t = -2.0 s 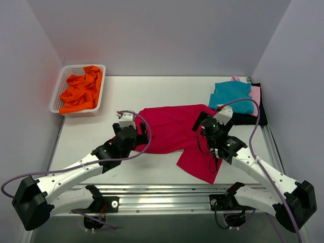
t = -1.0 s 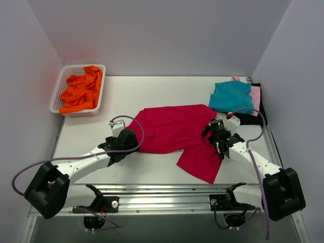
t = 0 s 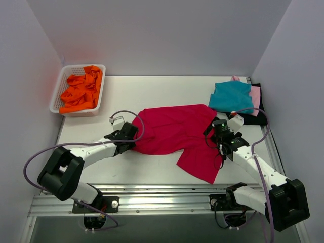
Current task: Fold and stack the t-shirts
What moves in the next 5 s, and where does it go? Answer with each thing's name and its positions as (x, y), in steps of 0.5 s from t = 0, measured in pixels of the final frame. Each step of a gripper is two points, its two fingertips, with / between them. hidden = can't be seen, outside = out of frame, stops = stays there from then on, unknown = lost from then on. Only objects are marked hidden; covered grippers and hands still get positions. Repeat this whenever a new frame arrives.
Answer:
red t-shirt: (180, 137) (180, 137) (180, 137) (180, 137) (180, 137) (180, 137) (180, 137) (180, 137) (172, 137) (158, 138) (150, 140)
left gripper: (130, 141)/(134, 144) (126, 139)/(135, 144) (128, 140)/(135, 146) (129, 141)/(135, 145) (130, 140)/(133, 142) (127, 142)/(130, 144) (126, 144)/(129, 145) (126, 144)/(129, 146) (117, 138)/(120, 140) (100, 126)/(102, 128) (79, 113)/(80, 115)
right gripper: (205, 132)/(217, 118) (205, 132)/(217, 119) (205, 133)/(218, 119) (206, 135)/(218, 121) (198, 143)/(211, 129) (189, 165)/(205, 173) (191, 164)/(208, 175) (193, 165)/(206, 174) (202, 154)/(204, 157) (211, 131)/(213, 134) (229, 107)/(231, 110)

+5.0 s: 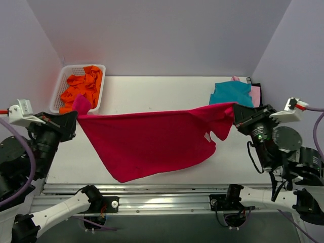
red t-shirt: (151, 140) (149, 139) (139, 134) (154, 138) (157, 133) (157, 133) (157, 133) (160, 133) (165, 133) stops
left gripper: (76, 111)/(77, 114) (72, 100)/(74, 103) (30, 106)/(32, 109) (98, 83)/(103, 85) (99, 83)/(121, 81) (90, 72)/(115, 67) (93, 89)/(118, 84) (94, 98)/(119, 93) (94, 98)/(118, 92) (94, 99)/(118, 93) (93, 101)/(117, 95)
right gripper: (233, 105)/(234, 107) (206, 88)/(208, 90) (251, 82)/(253, 84) (191, 58)/(196, 58) (176, 75)/(198, 75) (189, 66)/(212, 71) (183, 91)/(195, 90) (184, 105)/(188, 103) (193, 106)/(195, 105) (189, 86)/(193, 85) (190, 90)/(194, 89)

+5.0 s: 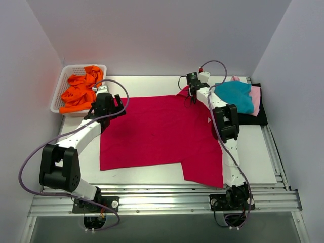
right gripper: (190, 90)/(194, 89) (191, 85)/(194, 84) (191, 84)/(194, 83) (186, 78)/(194, 79) (179, 68)/(194, 72) (172, 58)/(195, 65) (191, 73)/(197, 72) (193, 87)/(197, 86) (190, 88)/(193, 87) (187, 88)/(190, 87) (183, 88)/(186, 87)

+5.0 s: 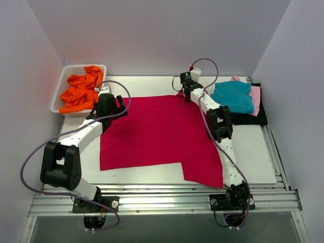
left gripper: (94, 101)/(119, 96) (95, 102)/(119, 96) (96, 102)/(121, 96) (97, 102)/(122, 97) (98, 102)/(123, 97) (98, 103)/(123, 98) (98, 103)/(123, 98) (99, 104)/(124, 99) (99, 104)/(124, 100) (99, 103)/(125, 98) (95, 110)/(122, 102)
right gripper: (183, 88)/(186, 87) (180, 84)/(183, 83) (179, 77)/(186, 72) (179, 68)/(189, 58) (183, 71)/(193, 61) (190, 83)/(197, 75) (191, 83)/(198, 76) (192, 86)/(195, 83) (196, 84)/(200, 80) (195, 80)/(206, 68) (192, 64)/(221, 75)

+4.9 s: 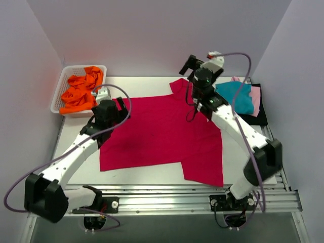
left gripper: (93, 106)/(119, 98) (110, 135)/(140, 131) (109, 147)/(137, 140) (110, 151)/(138, 144) (115, 148)/(141, 142) (119, 145)/(145, 140) (119, 144)/(145, 140) (119, 145)/(144, 140) (114, 147)/(140, 141) (113, 157)/(132, 146) (113, 168)/(124, 153)
right gripper: (191, 56)/(221, 70) (199, 123)/(215, 108) (212, 141)/(222, 131) (205, 156)/(219, 143) (195, 167)/(212, 167) (186, 177)/(207, 188) (190, 172)/(208, 185) (196, 178)/(206, 185) (198, 178)/(203, 181) (200, 172)/(203, 173) (202, 164)/(204, 166)

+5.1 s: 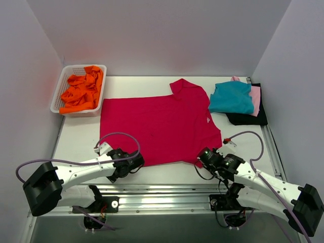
red t-shirt: (162, 128) (162, 127) (162, 127) (162, 128) (162, 130) (160, 128) (159, 125) (159, 122) stops
left gripper: (112, 169)/(122, 153) (113, 169)/(118, 157) (116, 167)/(119, 162) (118, 164)/(120, 162) (116, 163)/(118, 161) (112, 154)/(114, 153) (109, 141)/(111, 139) (104, 121)/(115, 125) (100, 116)/(117, 124) (98, 118)/(115, 127) (99, 119)/(116, 128)
right gripper: (202, 162)/(205, 164) (209, 155)/(211, 156) (211, 152)/(214, 154) (210, 153)/(213, 154) (205, 153)/(208, 155) (199, 145)/(201, 146) (188, 128)/(191, 130) (176, 106)/(179, 107) (176, 104)/(179, 105) (182, 114)/(185, 115) (179, 118)/(181, 119)

